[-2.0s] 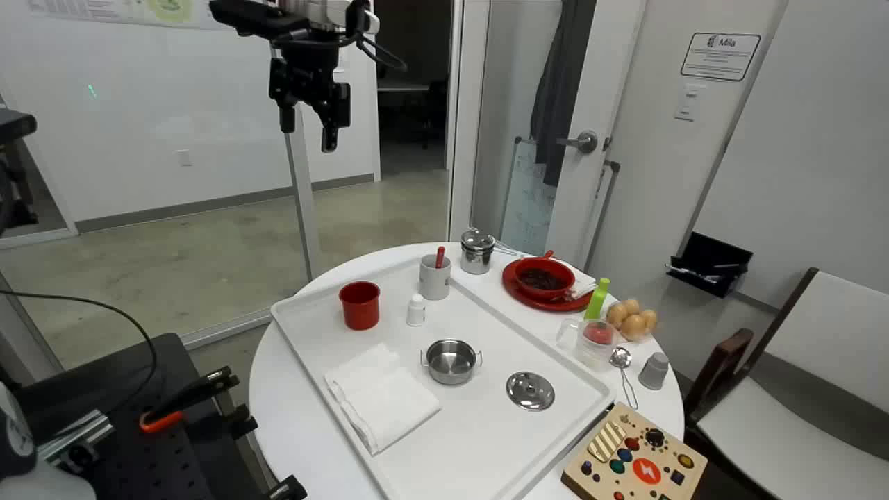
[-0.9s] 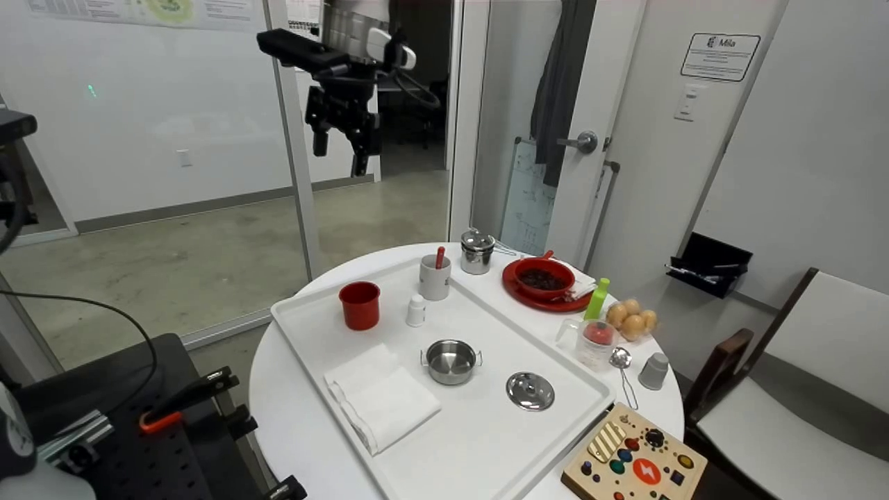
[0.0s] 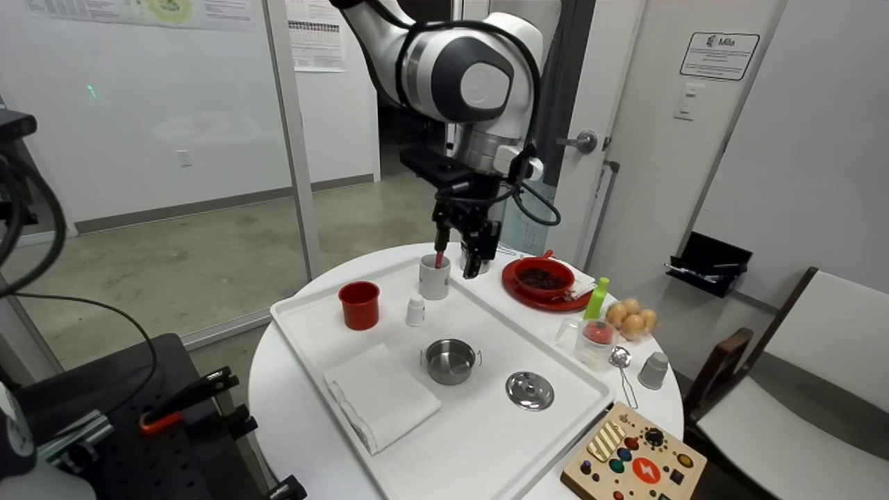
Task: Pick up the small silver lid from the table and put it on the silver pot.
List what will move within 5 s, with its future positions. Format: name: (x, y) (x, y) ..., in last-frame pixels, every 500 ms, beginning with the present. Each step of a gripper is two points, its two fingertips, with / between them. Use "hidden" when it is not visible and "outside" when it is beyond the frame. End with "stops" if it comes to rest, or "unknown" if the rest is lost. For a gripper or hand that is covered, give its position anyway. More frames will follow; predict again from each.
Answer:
gripper: (470, 278)/(442, 253) (468, 283)/(441, 259) (514, 325)/(489, 303) (548, 374)/(524, 348) (524, 376)/(505, 345) (524, 389)/(509, 357) (541, 392)/(528, 360) (537, 404)/(525, 371) (539, 402)/(532, 382) (540, 393)/(537, 387) (536, 383)/(534, 376)

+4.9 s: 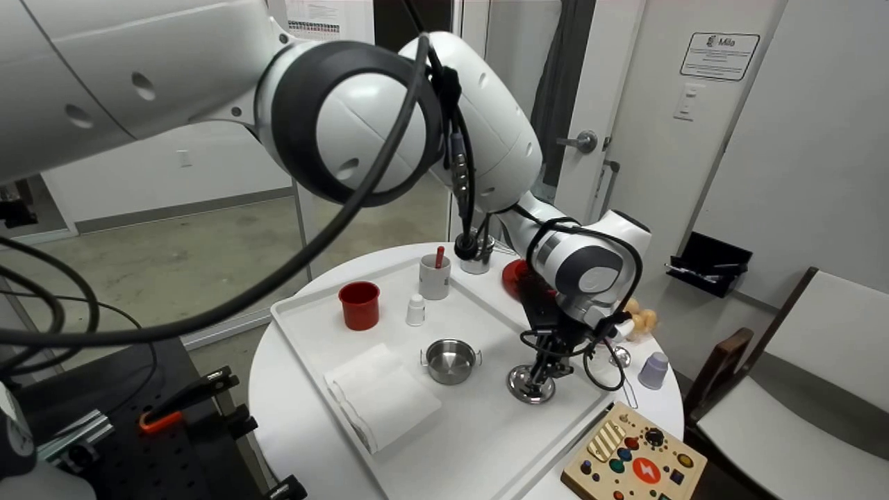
small silver lid: (531, 383) (510, 350) (477, 325) (452, 326) (435, 331) (431, 334) (435, 346) (444, 350) (447, 352) (450, 354) (455, 350)
gripper: (537, 386)/(535, 380) (524, 353)/(521, 347) (485, 325)/(481, 320) (459, 327)/(455, 321) (443, 332)/(439, 326) (437, 333)/(434, 327) (440, 344)/(439, 338) (448, 349)/(447, 342) (450, 351)/(450, 345) (454, 354)/(454, 348) (459, 349)/(459, 343)

